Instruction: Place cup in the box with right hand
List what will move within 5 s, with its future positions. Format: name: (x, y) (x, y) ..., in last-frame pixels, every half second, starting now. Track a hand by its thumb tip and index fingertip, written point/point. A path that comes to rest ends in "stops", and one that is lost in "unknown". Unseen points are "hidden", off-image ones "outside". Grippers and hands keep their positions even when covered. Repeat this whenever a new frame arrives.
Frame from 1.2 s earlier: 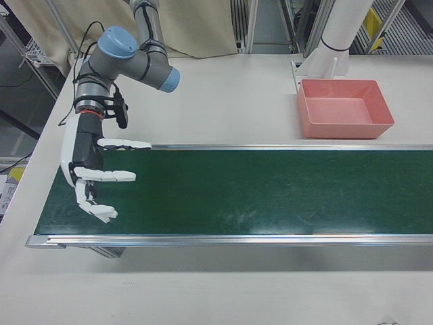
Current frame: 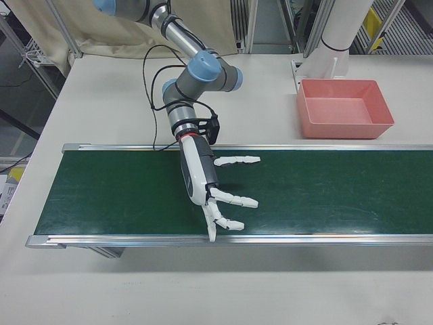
blue plastic cup: hidden hidden hidden (429, 187) (392, 186) (355, 185) (319, 184) (282, 183) (270, 168) (310, 125) (349, 82)
robot hand: (260, 159)/(258, 204) (264, 161)/(262, 208) (269, 162)/(267, 212) (273, 163)/(271, 216) (279, 161)/(279, 213) (282, 160)/(283, 210) (273, 164)/(280, 206) (264, 167)/(276, 202) (270, 156)/(287, 184) (307, 114)/(327, 138) (345, 72)/(367, 92)

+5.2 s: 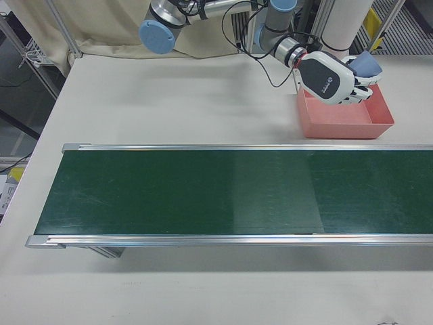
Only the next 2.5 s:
blue plastic cup: (362, 68) (366, 66) (357, 77) (326, 108) (322, 104) (319, 101)
robot hand: (357, 58)/(380, 77) (360, 57)/(385, 78) (362, 52)/(388, 79) (356, 43)/(383, 82) (318, 65)/(338, 111) (288, 83)/(302, 133)

